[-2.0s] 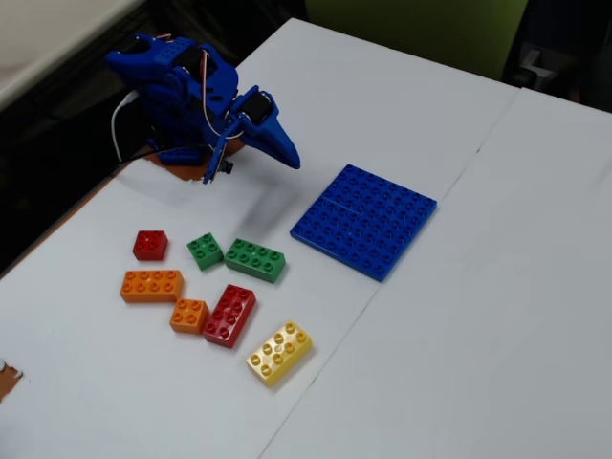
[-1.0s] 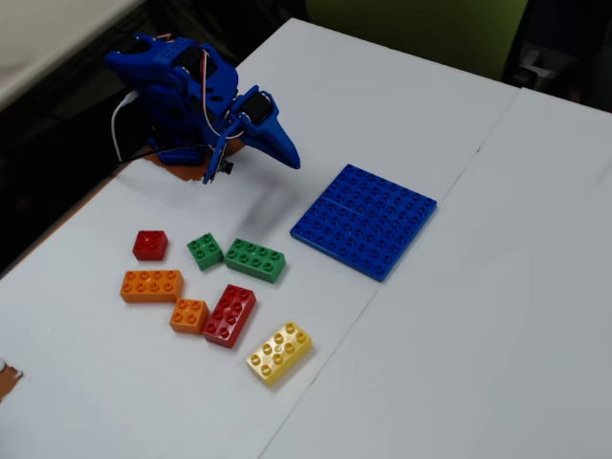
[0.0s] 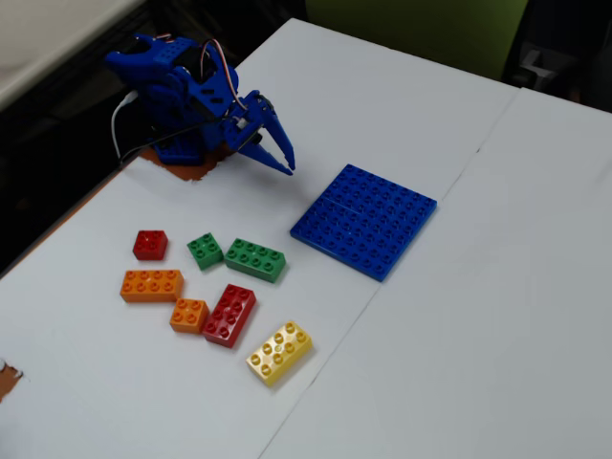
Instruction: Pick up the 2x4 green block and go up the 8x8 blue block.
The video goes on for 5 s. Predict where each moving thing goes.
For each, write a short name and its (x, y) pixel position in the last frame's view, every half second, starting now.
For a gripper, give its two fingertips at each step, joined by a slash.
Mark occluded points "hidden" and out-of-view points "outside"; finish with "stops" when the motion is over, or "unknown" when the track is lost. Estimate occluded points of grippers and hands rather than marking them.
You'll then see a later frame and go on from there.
green 2x4 block: (255, 260) (255, 260) (255, 260) (255, 260) (255, 260) (255, 260) (255, 260) (254, 262) (276, 228) (317, 167) (331, 166)
gripper: (291, 183)/(291, 183) (281, 178)/(284, 175) (256, 214)/(270, 194) (233, 241)/(243, 218) (229, 258)/(237, 233) (237, 258)/(260, 235) (243, 277)/(267, 253) (247, 288)/(262, 274) (257, 233)/(275, 220) (308, 188)/(326, 174) (323, 162)/(340, 147)

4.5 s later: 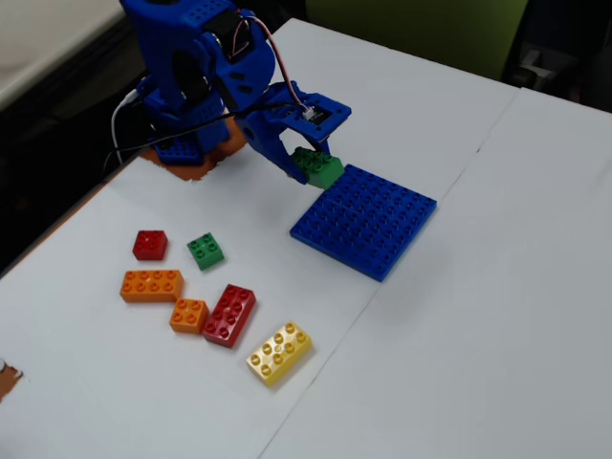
green 2x4 block: (317, 167) (331, 166) (346, 165) (361, 164) (362, 164) (362, 164) (355, 167) stops
gripper: (308, 188)/(326, 174) (323, 162)/(340, 147) (329, 146)/(346, 131) (352, 183)/(369, 168) (361, 181)/(377, 166) (359, 182)/(373, 166) (353, 185)/(366, 169) stops

